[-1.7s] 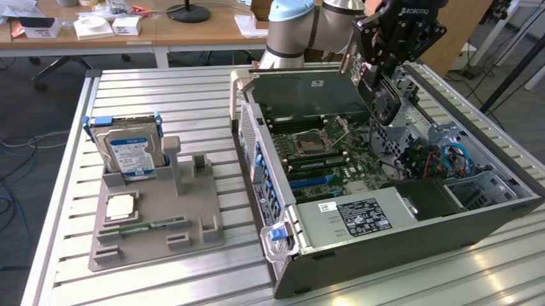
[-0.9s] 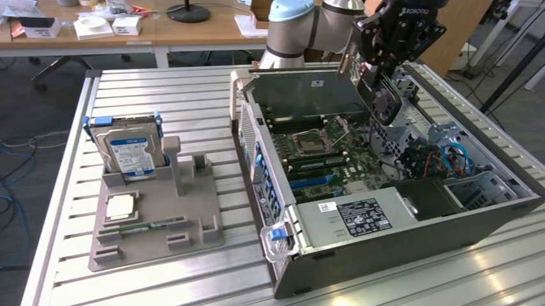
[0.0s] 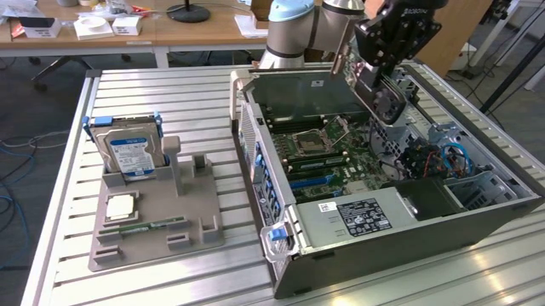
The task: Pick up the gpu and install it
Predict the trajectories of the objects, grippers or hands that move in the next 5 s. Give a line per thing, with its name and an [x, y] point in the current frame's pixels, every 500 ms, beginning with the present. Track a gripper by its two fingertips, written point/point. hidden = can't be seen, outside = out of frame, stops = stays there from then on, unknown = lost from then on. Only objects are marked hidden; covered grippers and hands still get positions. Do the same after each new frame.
graphics card with black fan: [372, 86] [371, 86] [370, 85] [368, 85] [367, 84] [366, 84] [364, 83] [363, 83] stops

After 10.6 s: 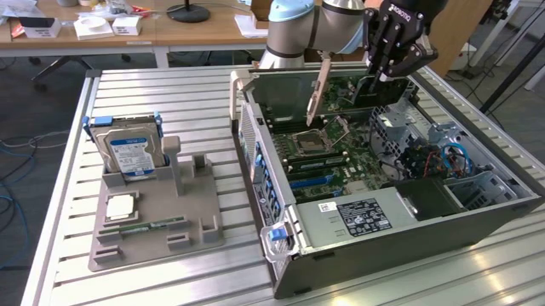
graphics card with black fan: [358, 92] [356, 95] [354, 98] [353, 102] [351, 106] [350, 110] [348, 113] [347, 116] [346, 118] stops
gripper: [366, 84]/[372, 90] [365, 86]/[371, 93] [363, 91]/[368, 97] [361, 96]/[366, 102] [359, 100]/[364, 106] [358, 104]/[362, 111] [356, 107]/[361, 114] [355, 112]/[359, 118] stops

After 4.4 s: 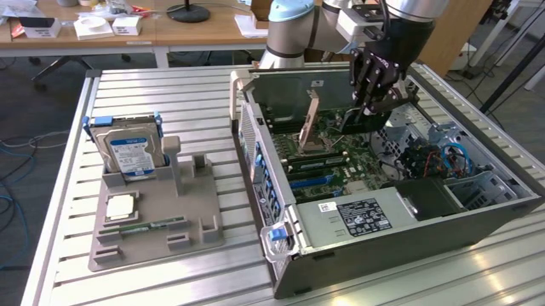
graphics card with black fan: [345, 120] [344, 119] [343, 119] [342, 122] [341, 124] [340, 127] [338, 129] [337, 131] stops
gripper: [353, 114]/[358, 121] [352, 113]/[356, 119] [351, 114]/[355, 120] [349, 118]/[353, 124] [348, 122]/[352, 128] [347, 124]/[351, 130] [346, 124]/[351, 131] [346, 127]/[350, 133] stops

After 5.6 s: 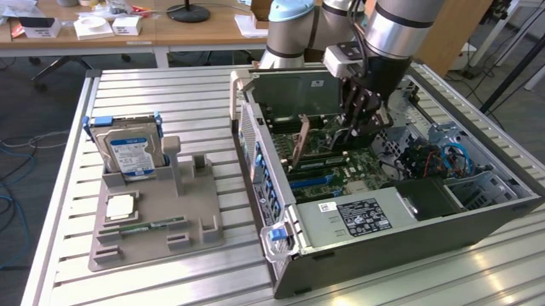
graphics card with black fan: [335, 138] [334, 140] [333, 142] [332, 144] [331, 147] stops
gripper: [343, 134]/[347, 140] [342, 137]/[346, 143] [341, 139]/[345, 145] [340, 142]/[344, 148] [339, 144]/[343, 151] [338, 146]/[342, 153] stops

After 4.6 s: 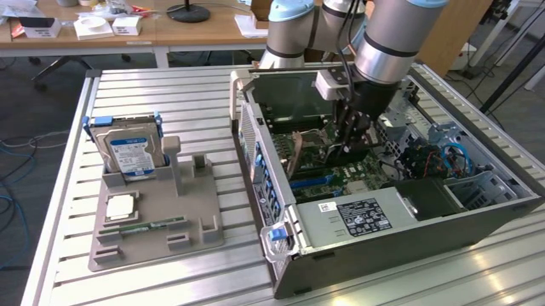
gripper: [337, 149]/[341, 155] [336, 149]/[340, 156] [335, 150]/[338, 156] [335, 152]/[339, 158] [333, 152]/[337, 159] [330, 153]/[333, 159] [330, 153]/[333, 159] [328, 152]/[332, 159] [326, 152]/[330, 159] stops

